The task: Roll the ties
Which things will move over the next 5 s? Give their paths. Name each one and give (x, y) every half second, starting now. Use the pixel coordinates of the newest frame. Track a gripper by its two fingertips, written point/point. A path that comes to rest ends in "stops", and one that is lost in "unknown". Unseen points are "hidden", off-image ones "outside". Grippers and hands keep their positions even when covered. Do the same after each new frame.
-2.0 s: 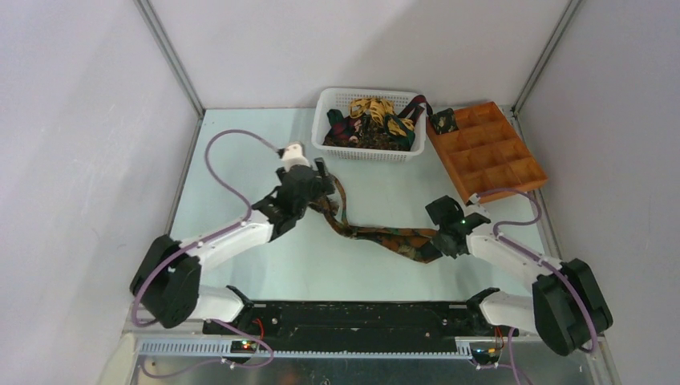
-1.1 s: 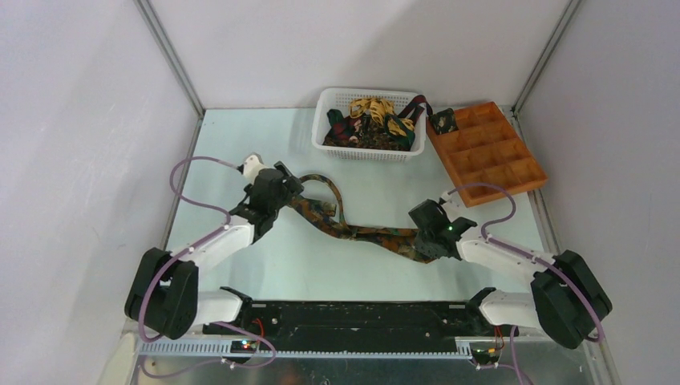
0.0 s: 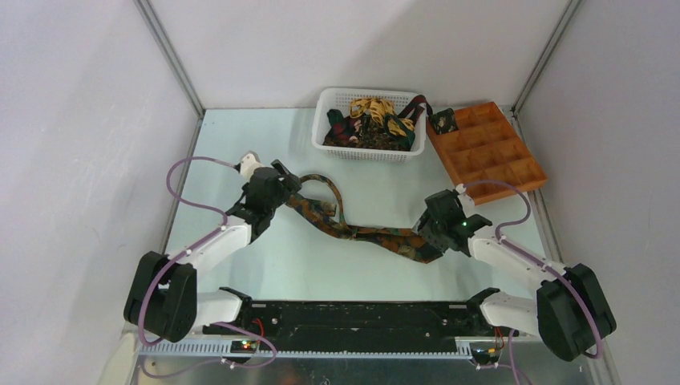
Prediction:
brown and green patterned tie: (370, 232) (370, 232) (364, 230) (364, 230) (371, 231) (378, 232) (380, 232) (381, 232) (386, 227) (392, 223) (394, 220)
robot's left gripper: (277, 192)/(296, 178) (278, 191)/(296, 177) (277, 193)/(296, 179) (276, 195)/(294, 181) (279, 200)/(300, 185) (289, 197)/(306, 185) (292, 187)/(300, 181) (313, 193)/(313, 193) (299, 190)/(299, 190) (284, 179)/(284, 179) (273, 172)/(273, 172)
robot's right gripper: (415, 230)/(430, 240) (412, 228)/(426, 239) (418, 229)/(420, 231) (421, 230)/(421, 230) (439, 229)/(439, 229) (448, 231)/(448, 231) (451, 230)/(451, 230) (452, 230)/(452, 230) (463, 229)/(463, 229) (470, 228)/(470, 228) (472, 228)/(472, 228)

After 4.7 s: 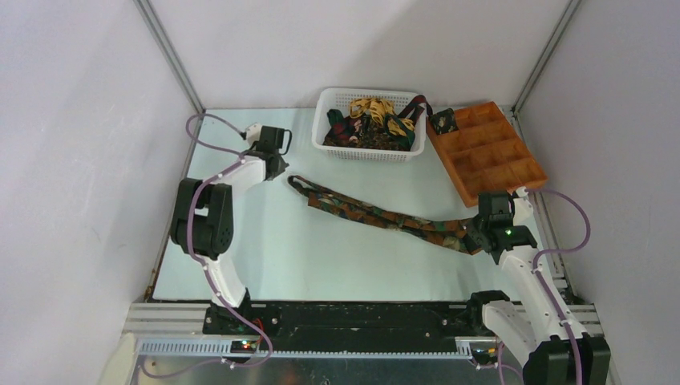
robot's left gripper: (275, 170)/(275, 170) (280, 180)/(280, 180) (302, 185)/(302, 185) (306, 180)/(306, 180) (305, 180)/(305, 180) (301, 183)/(301, 183) (299, 181)/(299, 181) (298, 185)/(298, 185) (295, 179)/(295, 179) (295, 172)/(295, 172) (291, 164)/(291, 164)

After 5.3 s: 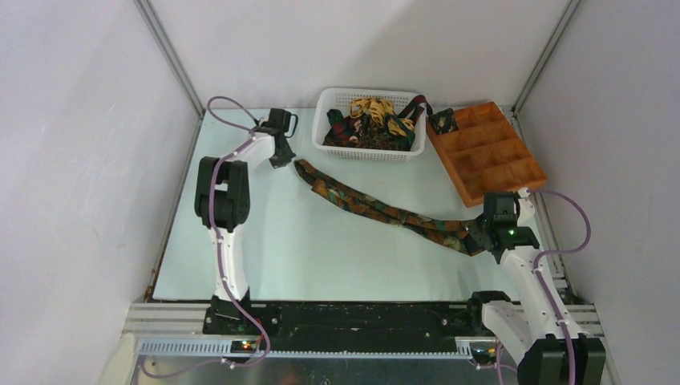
robot's left gripper: (284, 165)/(284, 165) (288, 168)/(288, 168) (329, 169)/(329, 169) (330, 182)/(330, 182) (327, 188)/(327, 188) (296, 185)/(296, 185) (279, 187)/(279, 187) (260, 185)/(268, 179) (259, 185)/(270, 176) (259, 178)/(259, 178) (274, 177)/(280, 169)

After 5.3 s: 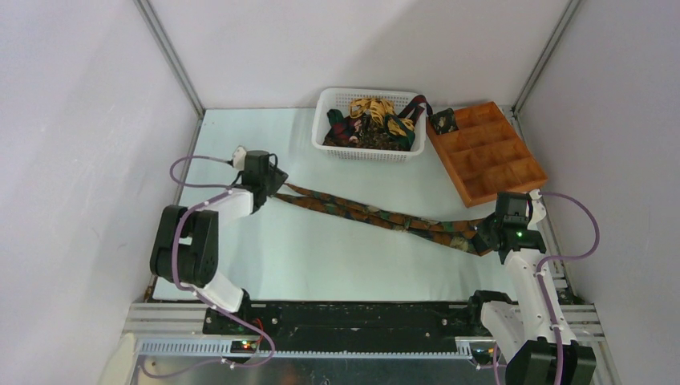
brown and green patterned tie: (389, 219) (389, 219) (389, 219) (389, 219) (389, 219) (393, 217) (395, 206) (393, 206) (394, 211) stops
robot's left gripper: (278, 182)/(284, 174) (279, 181)/(286, 171) (275, 185)/(282, 175) (268, 184)/(273, 176) (268, 182)/(268, 182) (274, 170)/(274, 170) (281, 136)/(281, 136) (275, 150)/(275, 150) (272, 166)/(274, 162) (272, 167)/(273, 165) (270, 179)/(275, 168)

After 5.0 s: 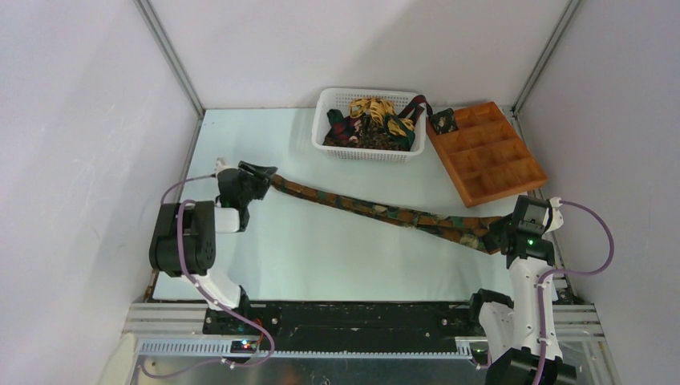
robot's left gripper: (270, 179)/(275, 168) (275, 183)/(275, 183) (274, 191)/(276, 186) (270, 177)/(270, 177) (267, 176)/(268, 175) (276, 180)/(278, 178) (268, 173)/(271, 170) (277, 179)/(282, 175) (286, 185)/(291, 181) stops
robot's right gripper: (493, 228)/(493, 228) (490, 229)/(490, 229) (489, 229)/(489, 229) (485, 228)/(490, 235) (484, 224)/(494, 240) (428, 202)/(444, 209) (404, 209)/(420, 213) (410, 211)/(426, 216) (417, 220)/(428, 224) (416, 223)/(424, 226) (416, 223)/(419, 225)

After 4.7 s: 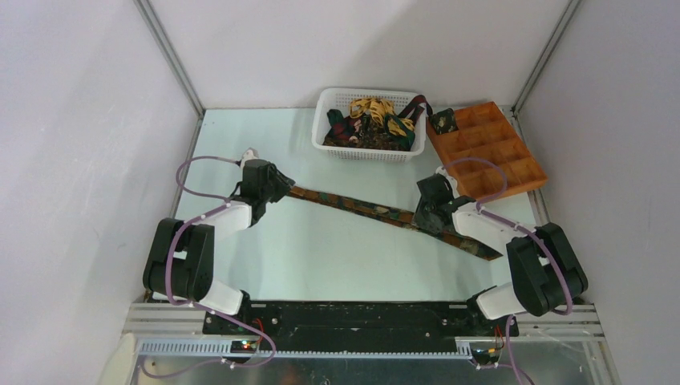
robot's left gripper: (288, 186)/(293, 182) (288, 186)/(293, 182) (284, 190)/(291, 184) (280, 189)/(288, 182) (284, 188)/(288, 184) (286, 185)/(286, 185) (275, 184)/(275, 184) (274, 184)/(274, 184) (270, 183)/(270, 183) (266, 186)/(271, 180) (263, 189)/(272, 177)

